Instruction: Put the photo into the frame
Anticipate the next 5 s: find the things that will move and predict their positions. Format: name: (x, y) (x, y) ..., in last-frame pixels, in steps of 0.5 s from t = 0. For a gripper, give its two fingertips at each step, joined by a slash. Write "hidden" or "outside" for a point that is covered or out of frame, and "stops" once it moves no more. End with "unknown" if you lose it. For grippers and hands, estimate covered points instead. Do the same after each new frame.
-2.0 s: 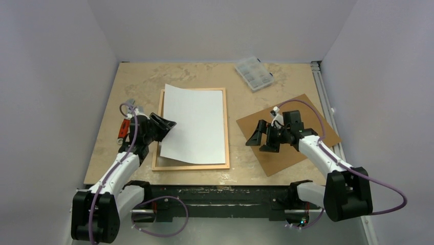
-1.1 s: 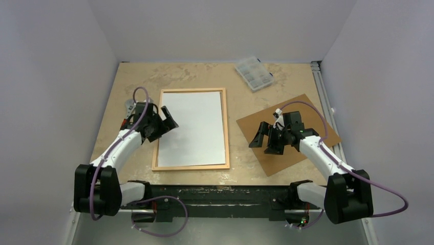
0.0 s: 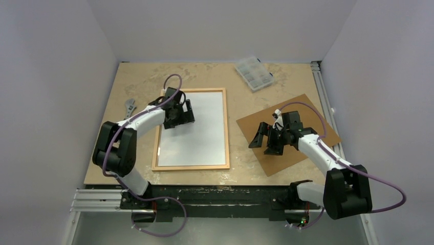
brown backing board: (288, 133) (288, 133) (288, 133) (288, 133) (288, 133) (288, 133) (288, 133) (288, 133) (289, 134) (279, 128) (254, 129)
robot's left gripper: (176, 126)/(192, 121) (180, 122)/(195, 116) (215, 143)/(230, 138) (221, 141)/(236, 138) (223, 125)/(241, 124) (238, 113)/(255, 117) (237, 113)/(253, 114) (243, 117)/(259, 116) (246, 121)/(260, 120) (237, 122)/(251, 122) (215, 143)/(231, 145)
robot's right gripper: (250, 146)/(263, 152) (250, 146)/(263, 152) (258, 143)/(274, 149) (251, 140)/(268, 144) (248, 147)/(264, 152) (261, 149)/(277, 159) (268, 158)/(283, 171) (269, 162)/(283, 176) (268, 160)/(282, 174) (266, 160)/(281, 171) (261, 155)/(276, 163)

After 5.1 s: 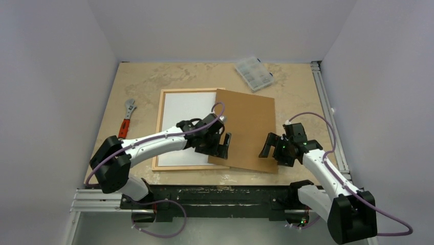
brown backing board: (245, 130) (240, 133) (240, 133) (237, 132) (222, 131) (214, 131) (214, 131) (218, 129) (227, 121) (241, 113) (260, 106)
robot's left gripper: (210, 153)/(227, 157) (193, 154)/(213, 157) (196, 139)/(213, 137) (196, 137)/(211, 134) (187, 139)/(203, 136) (184, 148)/(200, 144) (189, 148)/(204, 144) (191, 149)/(205, 145) stops
robot's right gripper: (259, 155)/(275, 162) (259, 143)/(276, 150) (262, 138)/(278, 147) (256, 128)/(269, 136) (234, 132)/(245, 138) (238, 128)/(249, 134) (239, 128)/(246, 135) (241, 125)/(241, 125) (246, 110)/(246, 110) (265, 92)/(265, 92) (281, 83)/(281, 83)

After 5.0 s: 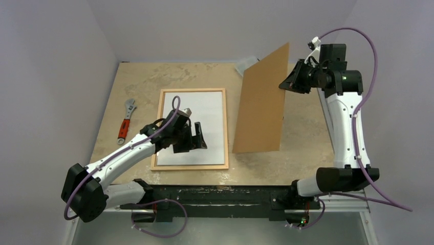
brown backing board: (262, 105) (257, 113) (246, 116) (242, 115) (232, 114) (221, 116) (222, 120) (226, 124) (228, 127) (225, 127) (219, 129)
robot's left gripper: (190, 150)/(206, 147) (191, 150)/(207, 147) (190, 151)/(206, 149) (195, 144)/(211, 141) (203, 122)/(219, 118) (201, 115)/(214, 110) (198, 124)/(210, 118) (199, 131)/(211, 125) (196, 136)/(208, 129) (196, 142)/(208, 135) (195, 143)/(206, 137)
robot's right gripper: (281, 85)/(281, 85) (276, 90)/(276, 90) (260, 92)/(260, 92) (239, 86)/(250, 90) (226, 90)/(233, 96) (217, 93)/(220, 100) (224, 96)/(227, 102) (252, 120)/(261, 126) (257, 126)/(267, 131) (254, 114)/(260, 121) (244, 120)/(248, 126)

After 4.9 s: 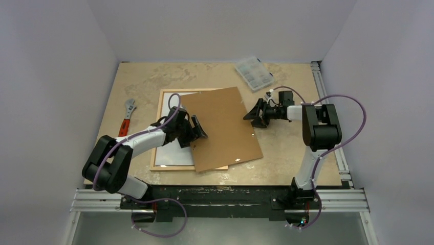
white photo sheet: (191, 128) (188, 130) (188, 130) (188, 130) (188, 130) (188, 130) (188, 130) (193, 131) (202, 133) (220, 140) (221, 141)
wooden picture frame: (191, 128) (188, 130) (188, 130) (188, 130) (188, 130) (188, 130) (188, 130) (193, 131) (202, 134) (220, 141) (221, 141)
brown backing board: (220, 128) (216, 137) (216, 138) (215, 138) (215, 137) (223, 122) (239, 96) (262, 96) (279, 106) (287, 109) (287, 110)
robot's left gripper: (195, 143)/(206, 137) (186, 146)/(199, 141) (179, 145)/(196, 140) (180, 146)/(196, 141) (183, 147)/(198, 142) (183, 145)/(199, 140) (192, 143)/(206, 138) (218, 144)/(231, 142) (237, 147)/(241, 147) (256, 156)/(259, 156) (243, 145)/(255, 145)
robot's right gripper: (244, 119)/(248, 125) (239, 136)/(245, 141) (243, 131)/(252, 136) (241, 133)/(244, 137) (240, 137)/(241, 138) (241, 129)/(241, 129) (259, 92)/(259, 92) (285, 91)/(285, 91) (295, 92)/(295, 92) (302, 92)/(302, 92) (301, 93)/(301, 93)

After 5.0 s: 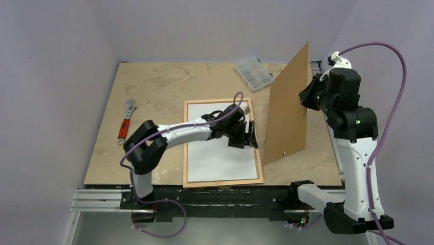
white photo sheet: (221, 141) (221, 141) (221, 141) (226, 137) (231, 135) stops
wooden picture frame: (221, 141) (221, 141) (221, 141) (226, 137) (231, 135) stops
brown backing board: (288, 110) (272, 110) (250, 112) (244, 118) (241, 119) (234, 119) (229, 117) (229, 118) (229, 127) (232, 131) (233, 132)
robot's left gripper: (245, 147)/(257, 147) (195, 141)/(205, 137) (176, 152)/(185, 149) (190, 147)/(191, 147) (192, 144)/(202, 142) (186, 140)/(197, 137) (176, 150)/(187, 147) (180, 146)/(192, 144) (180, 144)/(192, 143) (180, 149)/(191, 148) (181, 152)/(192, 150)
robot's right gripper: (301, 93)/(301, 93) (287, 93)/(287, 93) (266, 97)/(266, 97) (263, 104)/(263, 104) (263, 104)/(263, 104) (256, 107)/(256, 107) (255, 104)/(255, 104) (254, 107)/(254, 107) (254, 116)/(254, 116) (257, 120)/(257, 120) (257, 122)/(257, 122)

